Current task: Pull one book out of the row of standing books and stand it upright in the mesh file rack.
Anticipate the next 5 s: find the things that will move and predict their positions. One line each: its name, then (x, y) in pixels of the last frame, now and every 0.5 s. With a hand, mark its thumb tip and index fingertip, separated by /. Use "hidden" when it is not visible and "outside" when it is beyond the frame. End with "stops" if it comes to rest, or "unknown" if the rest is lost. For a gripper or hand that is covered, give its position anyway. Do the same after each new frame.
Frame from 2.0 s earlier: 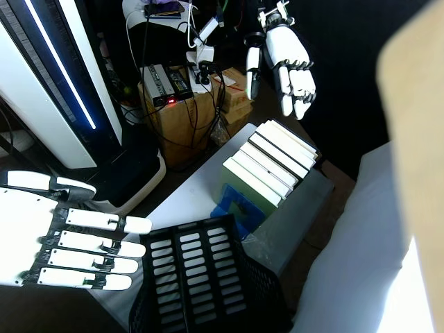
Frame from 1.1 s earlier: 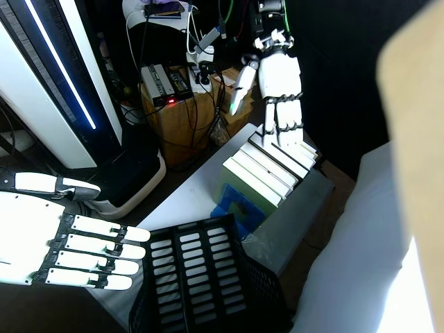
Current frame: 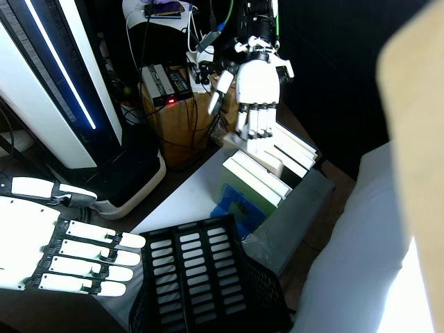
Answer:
beige hardcover book: (250, 173) (242, 166) (239, 164) (235, 160) stops
left robot hand: (96, 198)/(144, 242) (94, 198)/(142, 243) (94, 201)/(141, 245) (93, 202)/(140, 247) (92, 195)/(141, 237) (102, 166)/(164, 190) (148, 141)/(195, 154) (185, 118)/(213, 126) (195, 112)/(220, 113) (198, 116)/(228, 109) (198, 120)/(230, 110)
right robot hand: (211, 114)/(238, 134) (196, 101)/(219, 132) (190, 98)/(213, 125) (183, 91)/(204, 121) (198, 84)/(218, 117) (235, 74)/(272, 96) (262, 70)/(311, 79) (273, 65)/(322, 68) (275, 58)/(325, 60) (279, 52)/(327, 53) (280, 50)/(327, 51)

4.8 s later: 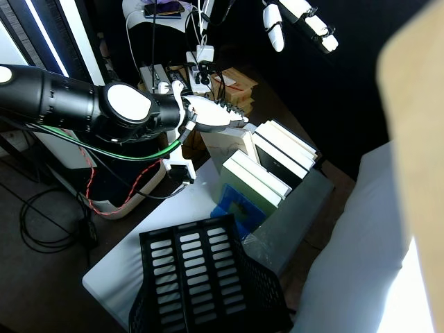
beige hardcover book: (234, 159) (234, 159) (234, 159) (234, 159) (235, 161) (235, 162) (236, 162) (237, 163) (236, 164) (229, 169) (227, 171)
left robot hand: (198, 119)/(230, 109) (198, 122)/(230, 111) (198, 125)/(229, 114) (198, 128)/(229, 116) (197, 132)/(230, 119) (197, 136)/(231, 122) (198, 137)/(234, 123) (199, 138)/(236, 123) (197, 140)/(233, 125) (195, 146)/(219, 138) (196, 148)/(217, 142)
right robot hand: (280, 51)/(327, 51) (282, 49)/(327, 50) (284, 48)/(327, 48) (285, 47)/(327, 47) (285, 47)/(327, 47) (284, 47)/(326, 48) (284, 48)/(325, 49) (283, 49)/(325, 49) (288, 50)/(331, 50) (289, 53)/(334, 54) (292, 52)/(335, 53)

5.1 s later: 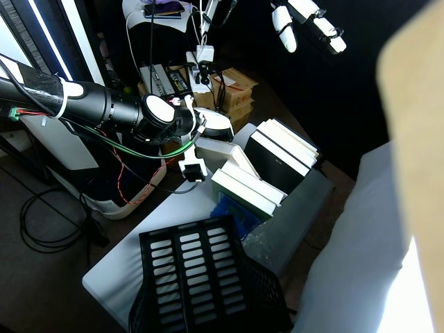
beige hardcover book: (228, 171) (228, 171) (234, 168) (239, 162) (252, 153) (273, 150) (284, 160) (263, 189) (232, 210) (222, 222) (224, 225)
left robot hand: (197, 148)/(218, 142) (197, 148)/(218, 142) (205, 146)/(225, 139) (210, 143)/(231, 134) (220, 134)/(244, 123) (240, 130)/(268, 109) (251, 136)/(286, 107) (221, 158)/(267, 130) (191, 179)/(237, 156) (201, 199)/(237, 182) (202, 202)/(233, 189)

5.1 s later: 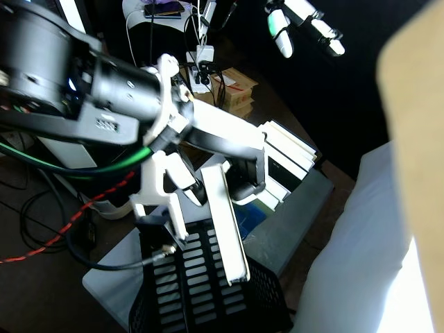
beige hardcover book: (225, 226) (226, 241) (222, 272) (224, 275) (227, 278) (229, 281) (228, 283) (225, 252) (225, 244) stops
left robot hand: (202, 203)/(232, 191) (209, 220)/(239, 211) (210, 249)/(244, 240) (213, 253)/(245, 245) (216, 256)/(247, 251) (218, 260)/(248, 256) (217, 261)/(248, 258) (217, 254)/(276, 238) (212, 228)/(269, 213) (205, 197)/(252, 188) (189, 170)/(234, 170)

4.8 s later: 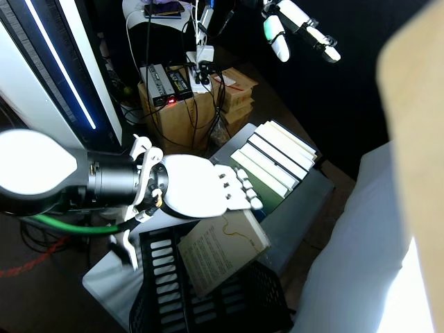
left robot hand: (201, 179)/(241, 173) (170, 157)/(222, 165) (170, 157)/(217, 165) (173, 159)/(215, 168) (180, 167)/(219, 176) (185, 175)/(222, 186) (182, 178)/(220, 191) (176, 176)/(216, 186) (169, 164)/(212, 172) (182, 149)/(222, 157) (199, 146)/(234, 152)

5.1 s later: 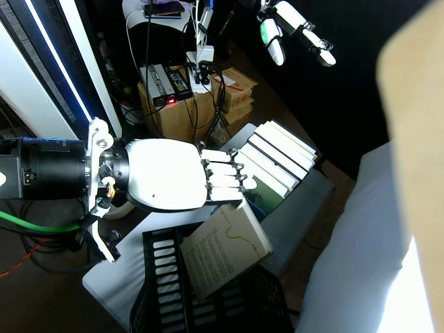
beige hardcover book: (226, 246) (226, 246) (226, 246) (226, 246) (226, 246) (226, 246) (226, 246) (227, 249) (225, 255) (222, 260) (221, 264)
left robot hand: (202, 146)/(236, 153) (232, 160)/(269, 161) (244, 196)/(284, 203) (243, 201)/(279, 204) (241, 209)/(277, 213) (232, 219)/(269, 222) (231, 219)/(263, 220) (232, 225)/(258, 222) (229, 232)/(255, 226) (227, 239)/(253, 230) (225, 243)/(251, 232)
right robot hand: (280, 65)/(326, 65) (279, 67)/(325, 69) (280, 68)/(325, 70) (279, 68)/(325, 71) (280, 68)/(326, 71) (279, 72)/(325, 76) stops

